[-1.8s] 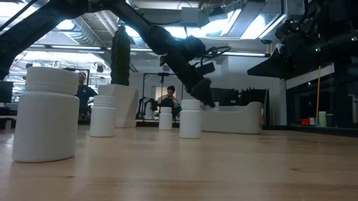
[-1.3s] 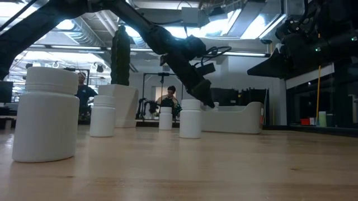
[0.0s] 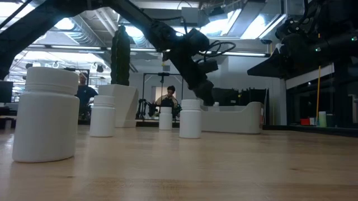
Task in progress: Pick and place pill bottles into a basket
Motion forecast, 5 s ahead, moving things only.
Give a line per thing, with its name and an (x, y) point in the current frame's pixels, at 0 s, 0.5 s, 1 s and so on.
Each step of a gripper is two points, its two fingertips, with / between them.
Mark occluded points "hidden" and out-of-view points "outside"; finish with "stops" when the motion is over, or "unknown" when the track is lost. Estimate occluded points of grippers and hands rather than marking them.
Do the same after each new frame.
robot's left gripper: (209, 98)/(213, 102) (207, 67)/(210, 70) (174, 62)/(175, 62) (160, 82)/(160, 82) (148, 99)/(148, 99) (152, 94)/(153, 94) (152, 97)/(155, 95) (157, 117)/(162, 117) (159, 120)/(164, 120) (157, 120)/(163, 121) (161, 122)/(166, 123)
robot's right gripper: (248, 74)/(248, 75) (248, 74)/(248, 74) (248, 76)/(248, 76) (248, 75)/(248, 75) (247, 71)/(247, 71) (246, 68)/(246, 68) stops

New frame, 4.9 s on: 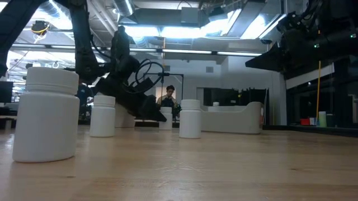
white pill bottle: (166, 118) (166, 118) (167, 118) (168, 118) (169, 100) (173, 75) (179, 50) (186, 34) (195, 48) (196, 52) (196, 51)
robot's left gripper: (160, 120)/(166, 120) (164, 128)/(170, 129) (167, 125)/(172, 126) (168, 125)/(172, 125) (170, 110)/(173, 109) (175, 72)/(176, 69) (181, 62)/(181, 55) (189, 46)/(189, 39) (197, 64)/(198, 60) stops
robot's right gripper: (246, 66)/(246, 66) (246, 65)/(246, 66) (246, 65)/(246, 66) (246, 65)/(246, 66) (246, 65)/(246, 66) (246, 65)/(246, 66) (242, 52)/(242, 53) (240, 48)/(239, 49) (220, 36)/(219, 42) (203, 35)/(203, 45) (197, 41)/(199, 49)

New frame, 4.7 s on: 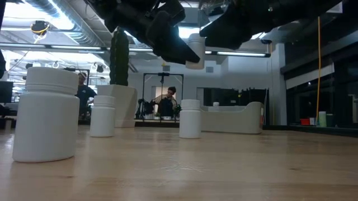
white pill bottle: (196, 51) (196, 51) (195, 52) (195, 53) (194, 53) (194, 54) (195, 53) (195, 52) (196, 55) (206, 68) (215, 76)
robot's left gripper: (197, 64)/(198, 61) (197, 64)/(198, 61) (197, 65)/(197, 61) (195, 67)/(195, 64) (195, 67)/(195, 64) (196, 66)/(196, 63) (197, 64)/(198, 61) (197, 64)/(197, 61) (182, 58)/(181, 53) (165, 50)/(164, 49) (161, 63)/(161, 63)
robot's right gripper: (200, 36)/(201, 45) (194, 39)/(195, 47) (193, 40)/(194, 47) (193, 37)/(194, 44) (194, 37)/(194, 44) (195, 39)/(195, 46) (195, 40)/(195, 44) (195, 40)/(194, 44) (195, 45)/(195, 48) (204, 60)/(205, 62) (213, 70)/(215, 72)

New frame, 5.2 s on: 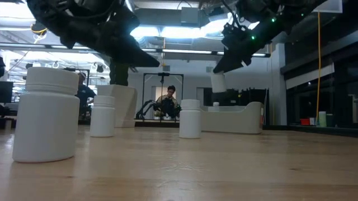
white pill bottle: (218, 80) (226, 94) (231, 104) (230, 113) (230, 117) stops
robot's right gripper: (215, 74)/(218, 75) (222, 88)/(226, 88) (227, 95)/(231, 95) (224, 105)/(229, 104) (224, 111)/(229, 110) (224, 111)/(229, 110) (225, 112)/(230, 112) (225, 112)/(232, 112) (212, 98)/(218, 97) (213, 75)/(214, 75) (233, 79)/(233, 79)

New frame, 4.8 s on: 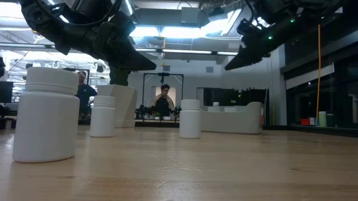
robot's left gripper: (156, 67)/(156, 67) (156, 68)/(156, 68) (156, 69)/(156, 68) (156, 69)/(153, 64) (120, 53)/(110, 41) (92, 82)/(85, 74) (80, 113)/(76, 110) (86, 115)/(81, 111) (104, 105)/(100, 101) (108, 109)/(103, 106) (100, 128)/(96, 129)
robot's right gripper: (226, 71)/(226, 71) (233, 72)/(233, 72) (235, 71)/(235, 71) (227, 64)/(227, 64) stops

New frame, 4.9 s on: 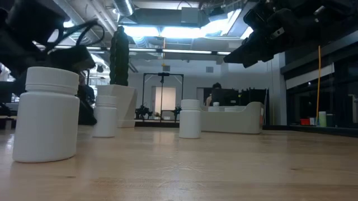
white pill bottle: (105, 117) (106, 117) (108, 117) (116, 110) (125, 104) (140, 88) (158, 64) (166, 58) (172, 53) (192, 53) (200, 50)
robot's left gripper: (101, 123)/(96, 123) (108, 134)/(105, 134) (113, 134)/(110, 135) (115, 133)/(112, 133) (130, 124)/(127, 121) (143, 106)/(140, 104) (160, 83)/(159, 79) (172, 69)/(172, 67) (172, 70)/(173, 67) (194, 70)/(195, 67) (203, 62)/(204, 60)
robot's right gripper: (225, 62)/(225, 62) (225, 61)/(225, 62) (225, 61)/(225, 62) (225, 61)/(225, 61) (223, 56)/(223, 56) (223, 56)/(222, 56) (222, 52)/(221, 53) (217, 33)/(212, 39) (213, 12)/(207, 23) (208, 29)/(204, 37) (205, 37)/(202, 46)

